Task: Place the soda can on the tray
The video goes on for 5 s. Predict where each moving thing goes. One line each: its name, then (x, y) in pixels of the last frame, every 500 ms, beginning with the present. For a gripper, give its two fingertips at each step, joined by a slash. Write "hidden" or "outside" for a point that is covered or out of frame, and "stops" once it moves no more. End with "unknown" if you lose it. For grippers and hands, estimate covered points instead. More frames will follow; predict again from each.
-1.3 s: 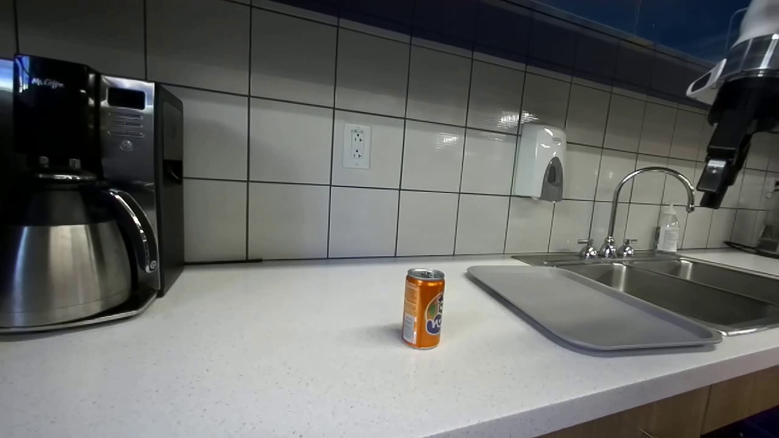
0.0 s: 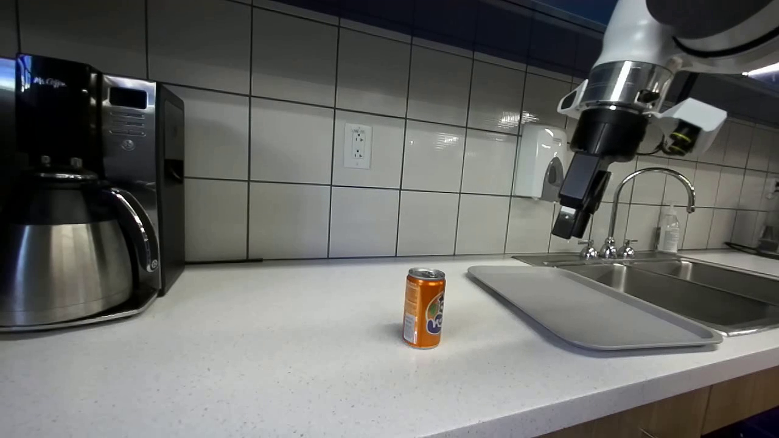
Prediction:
orange soda can: (424, 308) (424, 308) (424, 308) (424, 308) (424, 308) (424, 308) (424, 308) (424, 308) (424, 303) (423, 280) (465, 238)
gripper: (570, 235)/(562, 237) (521, 237)/(505, 242) (485, 238)/(463, 249) (463, 241)/(436, 257) (444, 257)/(415, 275) (444, 273)/(416, 293) (442, 285)/(414, 306) (442, 288)/(415, 309) (438, 295)/(419, 310) (435, 272)/(414, 281) (472, 225)/(453, 230)

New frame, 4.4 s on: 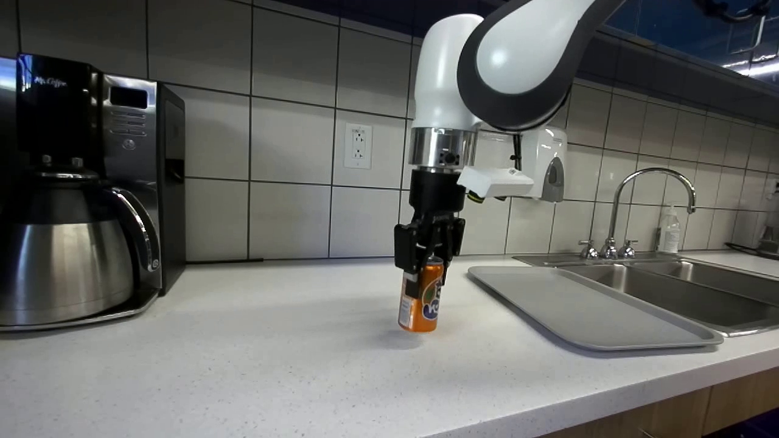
orange soda can: (421, 293) (453, 244) (511, 225) (560, 228) (596, 242) (625, 257) (627, 271) (630, 285) (632, 290) (634, 296) (634, 297)
gripper: (435, 283)/(415, 294) (459, 230)/(439, 234) (525, 216)/(508, 221) (576, 222)/(558, 227) (615, 238)/(598, 243) (640, 251)/(624, 257) (639, 266)/(623, 270) (640, 280)/(625, 285) (642, 285)/(626, 291) (645, 281)/(624, 289) (639, 248)/(618, 255)

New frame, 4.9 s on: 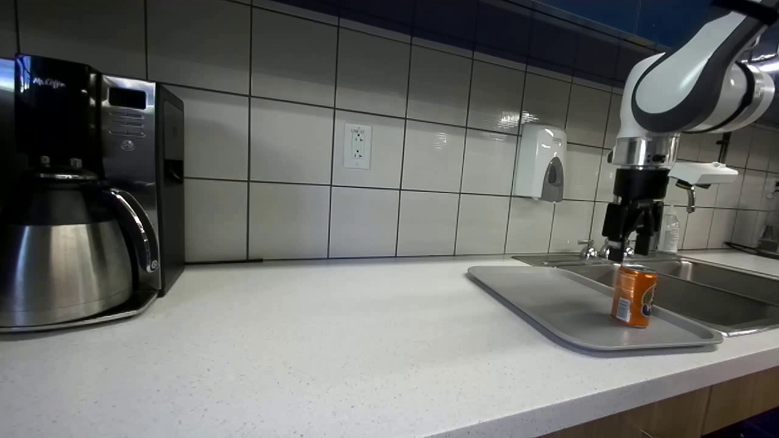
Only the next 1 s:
gripper: (639, 255)/(618, 262) (661, 225)/(640, 230) (693, 220)/(672, 224)

